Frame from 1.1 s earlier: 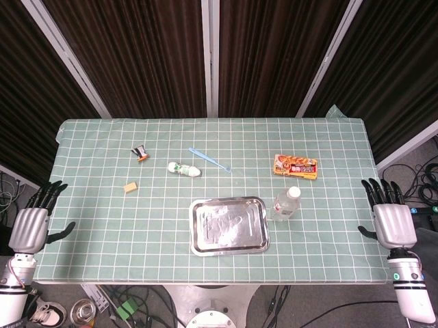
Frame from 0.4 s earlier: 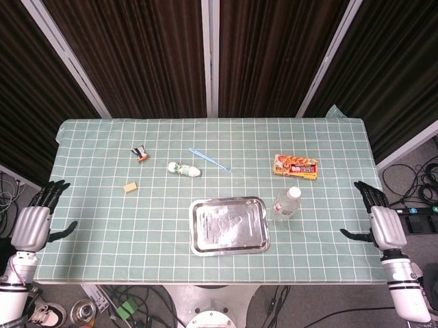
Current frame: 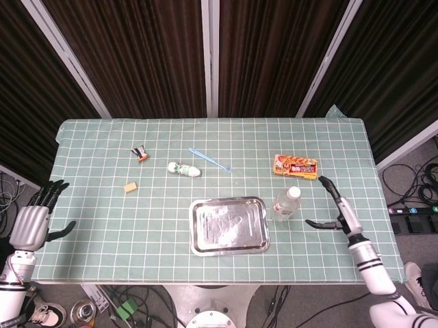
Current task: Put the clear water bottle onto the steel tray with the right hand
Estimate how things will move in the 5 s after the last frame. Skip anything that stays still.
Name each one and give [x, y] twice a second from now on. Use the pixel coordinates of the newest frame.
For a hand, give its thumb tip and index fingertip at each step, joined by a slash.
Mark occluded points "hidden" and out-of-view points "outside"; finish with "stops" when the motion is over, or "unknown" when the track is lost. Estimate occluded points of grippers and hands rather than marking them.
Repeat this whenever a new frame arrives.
clear water bottle: [286, 204] [281, 205] [283, 199] [295, 187] [300, 186] [292, 193] [260, 194] [260, 198] [245, 209] [239, 218] [242, 223]
left robot hand: [75, 221]/[69, 184] [71, 220]/[64, 182] [71, 221]/[64, 183] [76, 220]/[69, 183] [78, 219]/[71, 181] [76, 221]/[69, 183] [75, 221]/[68, 183] [76, 222]/[69, 184] [71, 223]/[64, 185] [67, 221]/[58, 184] [69, 220]/[60, 184]
right robot hand: [306, 221]/[319, 178] [268, 219]/[274, 174] [266, 207]/[271, 191] [275, 194]/[280, 179] [281, 195]/[286, 181] [274, 201]/[279, 188] [242, 205]/[246, 190] [242, 208]/[247, 193] [229, 219]/[232, 202] [225, 229]/[227, 211] [239, 236]/[234, 205]

